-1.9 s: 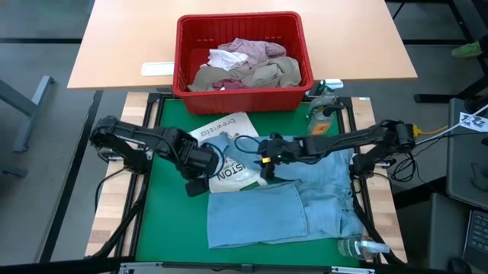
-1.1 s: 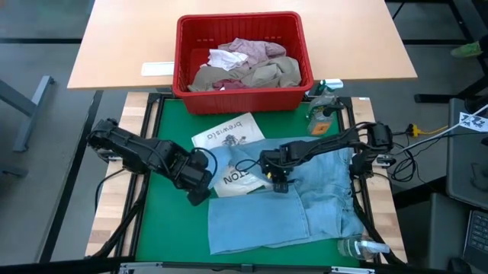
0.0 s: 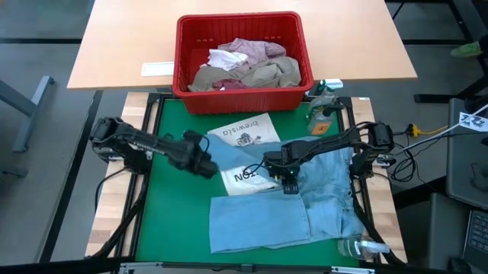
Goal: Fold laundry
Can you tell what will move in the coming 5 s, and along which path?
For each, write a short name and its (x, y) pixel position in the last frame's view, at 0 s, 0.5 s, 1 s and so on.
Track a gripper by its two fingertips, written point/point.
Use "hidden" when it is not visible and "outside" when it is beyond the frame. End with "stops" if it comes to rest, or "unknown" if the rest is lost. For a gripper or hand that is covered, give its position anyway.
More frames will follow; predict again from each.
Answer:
robot's left gripper: (186, 144)/(187, 144) (168, 170)/(168, 170) (166, 174)/(166, 174) (186, 172)/(186, 172) (224, 144)/(224, 144) (257, 150)/(257, 150) (285, 159)/(285, 159) (291, 165)/(291, 166) (292, 158)/(294, 161) (277, 145)/(278, 150) (249, 158)/(250, 164)
robot's right gripper: (289, 186)/(288, 179) (289, 186)/(288, 179) (286, 182)/(285, 174) (286, 165)/(286, 157) (278, 163)/(277, 154) (293, 157)/(291, 148) (301, 150)/(300, 141) (301, 134)/(302, 125) (301, 137)/(302, 128) (302, 160)/(299, 151) (282, 186)/(280, 177)

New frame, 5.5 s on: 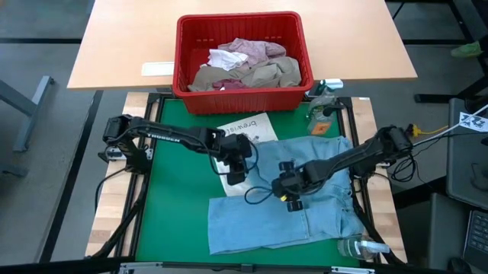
robot's left gripper: (245, 162)/(246, 169) (245, 163)/(246, 170) (236, 158)/(237, 165) (236, 160)/(237, 166) (239, 153)/(238, 160) (244, 149)/(244, 155) (230, 151)/(230, 151) (216, 152)/(216, 152) (223, 152)/(223, 152) (227, 139)/(227, 139) (225, 136)/(226, 137)
robot's right gripper: (282, 193)/(281, 185) (281, 186)/(280, 180) (281, 183)/(281, 181) (284, 178)/(284, 177) (304, 156)/(304, 156) (313, 154)/(313, 153) (303, 156)/(303, 155) (297, 155)/(297, 154) (305, 148)/(305, 147) (301, 139)/(302, 138) (295, 137)/(296, 136)

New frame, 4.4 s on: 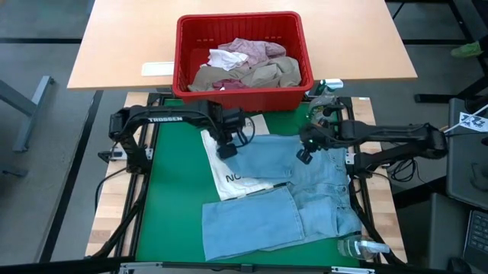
robot's left gripper: (227, 140)/(227, 140) (225, 138)/(225, 139) (224, 130)/(226, 134) (224, 134)/(226, 140) (219, 149)/(221, 154) (214, 153)/(216, 159) (214, 153)/(216, 159) (217, 150)/(218, 156) (217, 152)/(219, 157) (218, 147)/(220, 152) (219, 150)/(219, 151)
robot's right gripper: (304, 141)/(304, 140) (297, 137)/(297, 137) (294, 140)/(295, 139) (295, 143)/(298, 137) (304, 157)/(306, 151) (294, 171)/(293, 164) (289, 174)/(288, 166) stops

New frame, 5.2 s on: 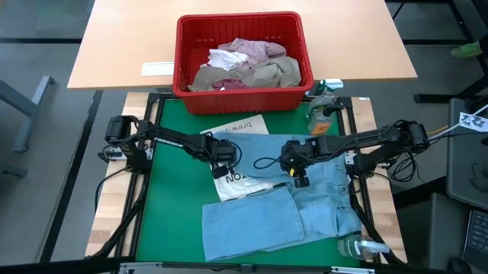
robot's left gripper: (218, 156)/(218, 156) (214, 168)/(214, 168) (209, 187)/(209, 187) (208, 196)/(208, 197) (214, 198)/(216, 202) (216, 195)/(217, 200) (194, 169)/(197, 173) (194, 170)/(198, 174) (196, 171)/(199, 174) (201, 171)/(204, 174) (201, 177)/(204, 180)
robot's right gripper: (288, 173)/(287, 166) (286, 172)/(285, 170) (288, 176)/(287, 174) (288, 180)/(287, 175) (277, 179)/(275, 170) (261, 176)/(259, 167) (237, 204)/(234, 194) (218, 206)/(216, 197) (216, 200)/(215, 191) (219, 197)/(218, 190) (219, 195)/(218, 192)

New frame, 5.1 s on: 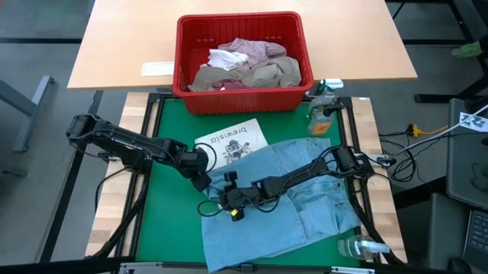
robot's left gripper: (201, 177)/(204, 180) (200, 174)/(202, 177) (199, 177)/(201, 179) (203, 182)/(204, 184) (205, 177)/(205, 178) (202, 160)/(202, 160) (200, 153)/(203, 155) (205, 153)/(208, 156) (203, 178)/(204, 180) (206, 195)/(208, 198) (203, 186)/(204, 187)
robot's right gripper: (219, 195)/(219, 192) (219, 195)/(219, 192) (219, 195)/(219, 192) (219, 195)/(219, 192) (220, 203)/(220, 203) (222, 208)/(222, 208) (221, 205)/(221, 204) (223, 203)/(221, 196) (223, 187)/(222, 180) (222, 182)/(221, 176) (222, 196)/(220, 190)

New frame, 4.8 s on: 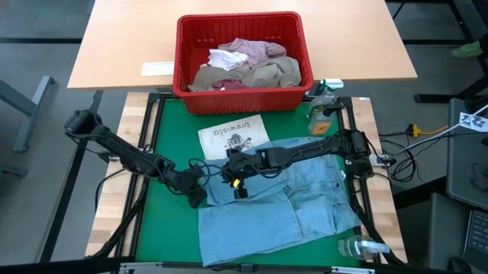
robot's left gripper: (207, 194)/(208, 196) (200, 170)/(201, 171) (200, 158)/(204, 162) (199, 157)/(205, 162) (191, 164)/(197, 168) (192, 163)/(198, 167) (198, 165)/(199, 165) (203, 149)/(203, 150) (206, 143)/(210, 147) (210, 162)/(212, 166) (211, 191)/(212, 193)
robot's right gripper: (222, 184)/(221, 177) (217, 208)/(215, 202) (215, 210)/(214, 203) (215, 205)/(213, 199) (215, 202)/(215, 201) (215, 203)/(215, 203) (215, 206)/(215, 206) (216, 210)/(216, 210) (215, 209)/(215, 206) (223, 200)/(221, 193) (259, 176)/(257, 170)

